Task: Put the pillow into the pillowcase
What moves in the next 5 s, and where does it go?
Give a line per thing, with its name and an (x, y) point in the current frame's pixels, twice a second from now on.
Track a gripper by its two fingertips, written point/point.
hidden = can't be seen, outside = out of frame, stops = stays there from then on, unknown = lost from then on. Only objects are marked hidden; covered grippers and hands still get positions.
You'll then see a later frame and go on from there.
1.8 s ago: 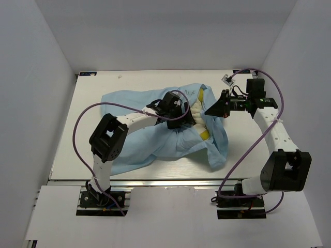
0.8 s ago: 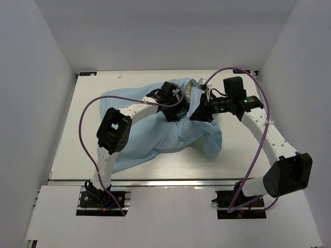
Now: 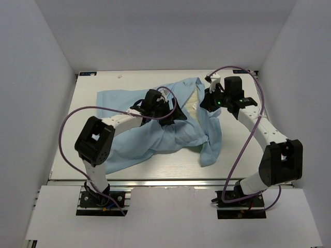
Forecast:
blue and green pillowcase: (159, 123) (160, 124) (160, 125) (160, 125) (160, 125) (160, 125) (161, 126) (162, 126) (163, 129) (165, 132) (166, 134)
cream and yellow pillow: (164, 119) (165, 121) (166, 122) (167, 122) (167, 122) (167, 122) (167, 123) (167, 124) (169, 128) (170, 131) (171, 133)
robot's left gripper: (175, 123)/(186, 119) (176, 121)/(189, 120) (184, 92)/(198, 93) (181, 100)/(195, 102) (180, 102)/(194, 104) (180, 102)/(193, 104) (180, 104)/(194, 106) (183, 109)/(196, 110) (191, 120)/(204, 124) (179, 114)/(192, 114) (175, 117)/(187, 117)
robot's right gripper: (200, 105)/(200, 105) (200, 123)/(203, 119) (219, 105)/(225, 102) (203, 96)/(210, 95) (201, 95)/(208, 94) (204, 99)/(206, 99) (206, 91)/(206, 91) (198, 91)/(198, 91) (197, 87)/(197, 87) (201, 107)/(201, 107) (199, 108)/(199, 108)

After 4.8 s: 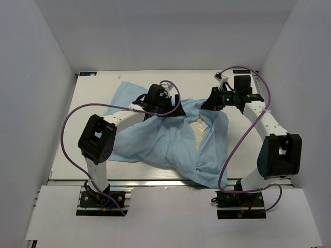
robot's left gripper: (172, 115)/(185, 114) (176, 114)/(188, 115) (178, 130)/(191, 137) (178, 120)/(192, 126) (181, 120)/(194, 127) (183, 130)/(184, 130) (194, 115)/(194, 115) (197, 102)/(197, 102) (206, 120)/(206, 120) (205, 124)/(205, 124) (203, 120)/(212, 121)
robot's right gripper: (201, 107)/(201, 107) (193, 112)/(193, 112) (195, 108)/(195, 108) (196, 112)/(196, 112) (196, 112)/(196, 112) (196, 114)/(196, 114) (195, 118)/(195, 118) (194, 116)/(194, 116) (203, 91)/(203, 91) (201, 102)/(205, 102) (235, 122)/(245, 115)

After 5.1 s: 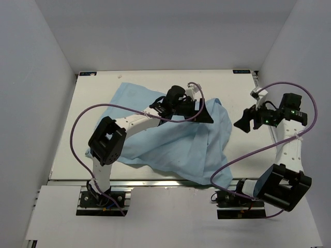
blue and green pillowcase: (167, 134) (167, 134) (167, 134) (167, 134) (169, 125) (172, 112) (175, 99) (186, 89) (188, 92) (189, 100) (189, 100)
robot's left gripper: (203, 120)/(213, 122) (173, 100)/(187, 106) (126, 132)/(141, 131) (119, 141)/(133, 137) (119, 144)/(133, 139) (112, 142)/(125, 140) (106, 139)/(118, 138) (116, 136)/(128, 137) (131, 128)/(148, 128) (132, 97)/(148, 94) (141, 102)/(154, 99)
robot's right gripper: (234, 124)/(243, 116) (206, 149)/(208, 134) (175, 148)/(177, 130) (178, 167)/(181, 149) (177, 158)/(180, 149) (167, 132)/(168, 130) (206, 64)/(208, 63) (225, 72)/(240, 69) (229, 79)/(245, 70) (217, 113)/(229, 104) (215, 121)/(226, 114)

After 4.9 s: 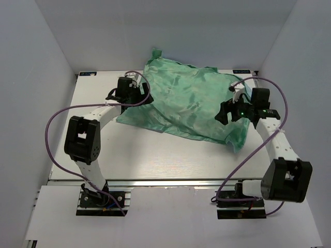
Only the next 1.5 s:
robot's left gripper: (139, 102)/(152, 100) (143, 104)/(156, 102) (138, 103)/(150, 101) (126, 109)/(139, 117)
robot's right gripper: (215, 117)/(227, 110) (227, 146)/(238, 138) (248, 141)/(262, 132) (234, 126)/(249, 122)

